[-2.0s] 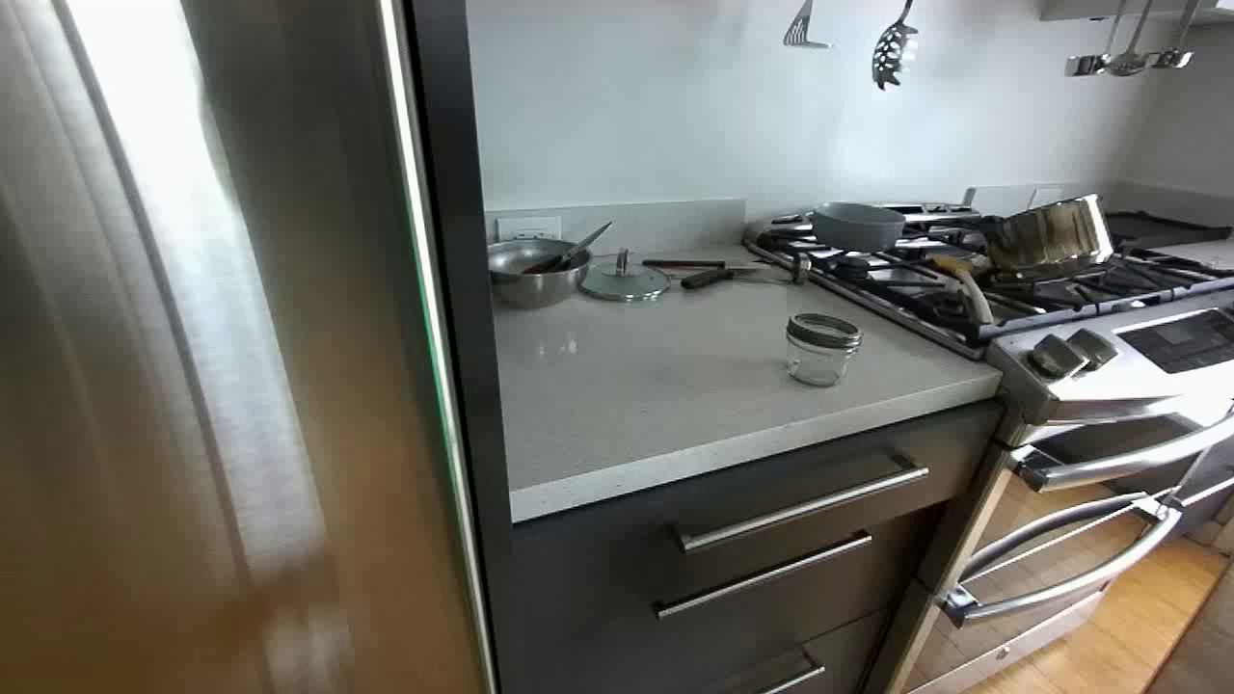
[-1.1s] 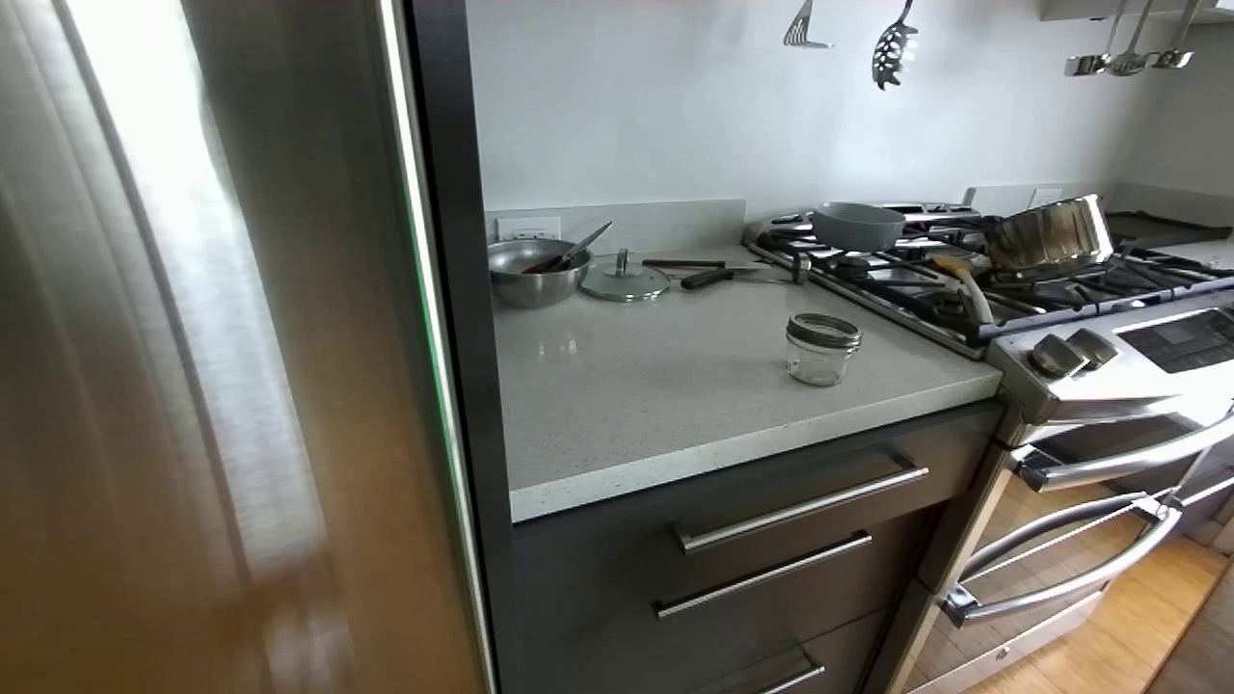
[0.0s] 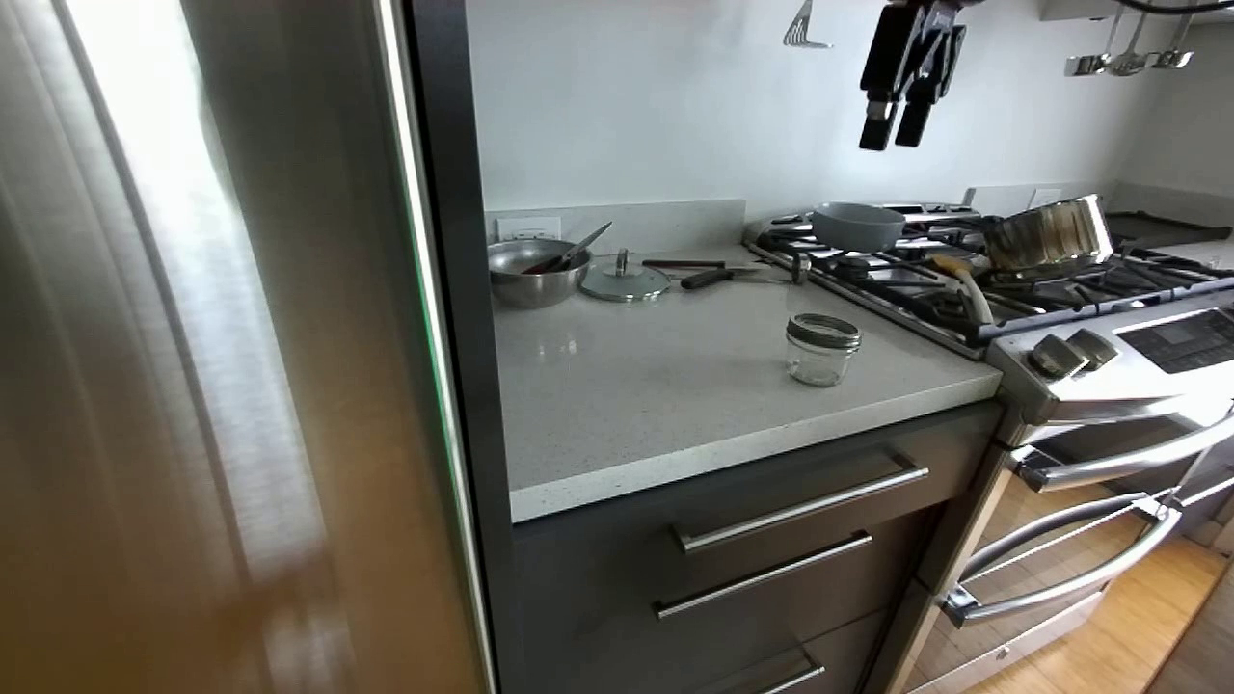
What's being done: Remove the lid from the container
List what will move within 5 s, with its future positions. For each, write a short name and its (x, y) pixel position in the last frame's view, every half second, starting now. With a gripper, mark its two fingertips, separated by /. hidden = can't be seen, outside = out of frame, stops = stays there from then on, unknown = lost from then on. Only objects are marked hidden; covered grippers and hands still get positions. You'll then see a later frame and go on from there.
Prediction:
metal jar lid ring: (823, 332) (823, 332) (823, 332) (823, 332) (823, 332) (823, 332) (823, 332) (820, 331) (812, 329) (815, 319) (819, 303)
gripper: (905, 148)/(874, 152) (886, 194)/(865, 204) (876, 203)/(854, 215) (831, 276)/(811, 293) (805, 313)/(785, 330) (812, 318)/(792, 332) (813, 327)/(797, 336) (807, 333)/(799, 337) (804, 337)/(802, 338) (805, 336)/(804, 336) (809, 318)/(806, 319)

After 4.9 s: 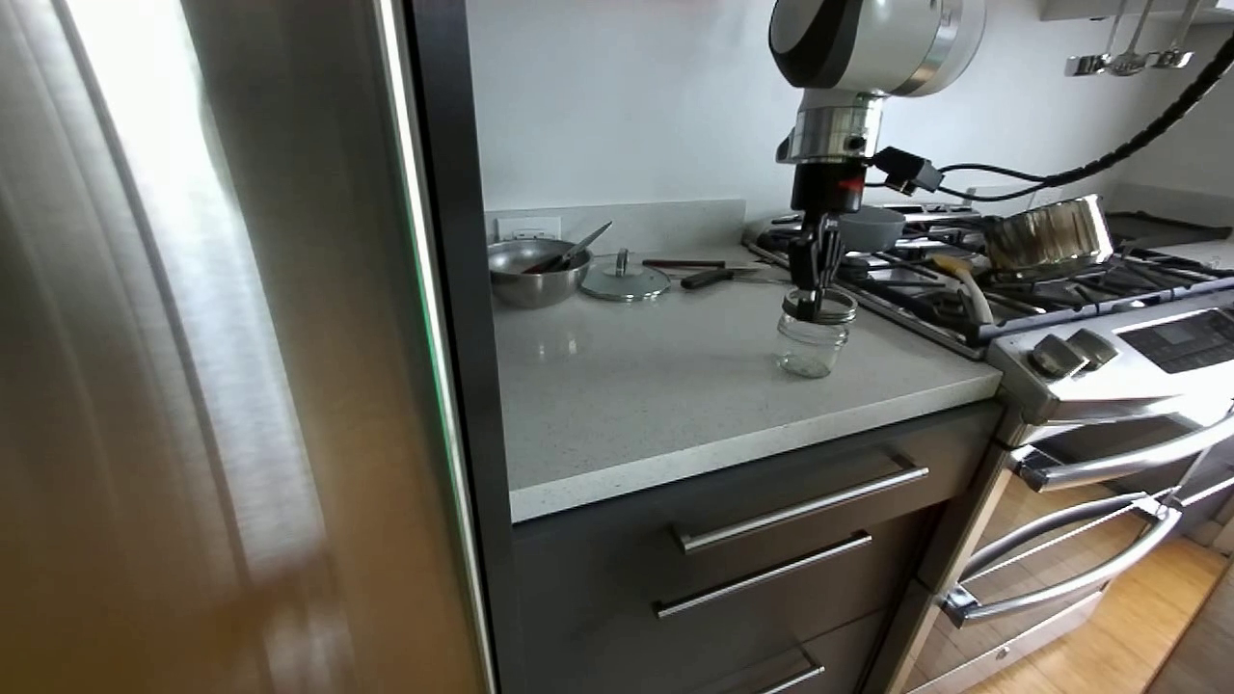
metal jar lid ring: (819, 305) (817, 293) (777, 280) (740, 289) (732, 298) (715, 301) (700, 324) (696, 342) stops
gripper: (809, 321)/(807, 322) (809, 310)/(806, 311) (769, 291)/(768, 292) (727, 303)/(726, 305) (729, 315)/(728, 317) (712, 315)/(711, 317) (696, 340)/(695, 341) (691, 358)/(690, 359) (690, 353)/(685, 360) (699, 306)/(687, 319) (757, 258)/(738, 274)

